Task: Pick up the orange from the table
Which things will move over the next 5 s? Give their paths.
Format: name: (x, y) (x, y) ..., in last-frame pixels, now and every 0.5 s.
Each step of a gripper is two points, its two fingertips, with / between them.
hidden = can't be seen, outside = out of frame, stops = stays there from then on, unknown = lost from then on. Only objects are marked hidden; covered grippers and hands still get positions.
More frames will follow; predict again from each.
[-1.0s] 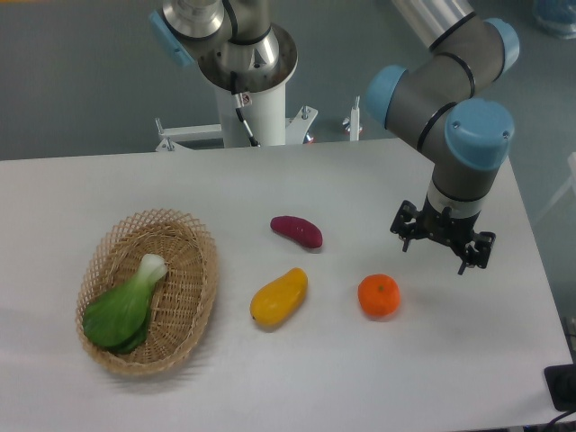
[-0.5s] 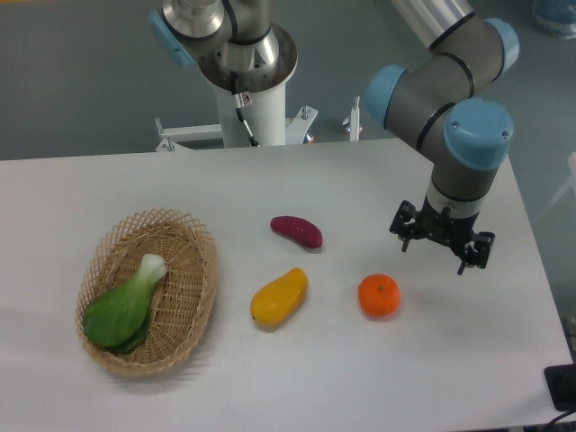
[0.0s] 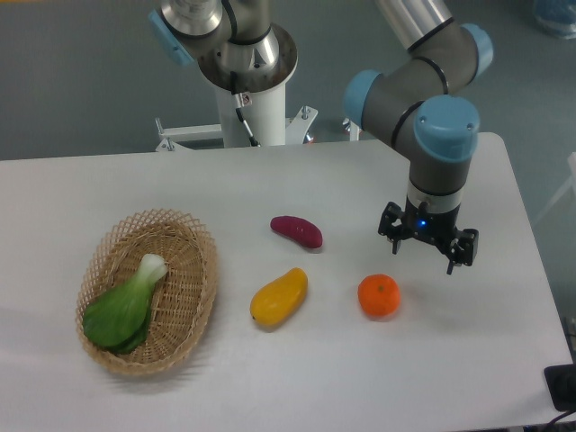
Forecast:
orange: (379, 295) (379, 295) (379, 295) (379, 295) (379, 295) (380, 297) (385, 299) (392, 305) (406, 297) (422, 288) (431, 283)
gripper: (447, 269)/(397, 251) (431, 266)/(381, 249) (399, 268)/(351, 253) (409, 282)/(361, 269) (404, 293)/(357, 280) (403, 298)/(357, 286) (401, 299)/(369, 292) (405, 306)/(371, 299) (432, 293)/(394, 284) (449, 285)/(410, 275) (454, 285)/(413, 272)

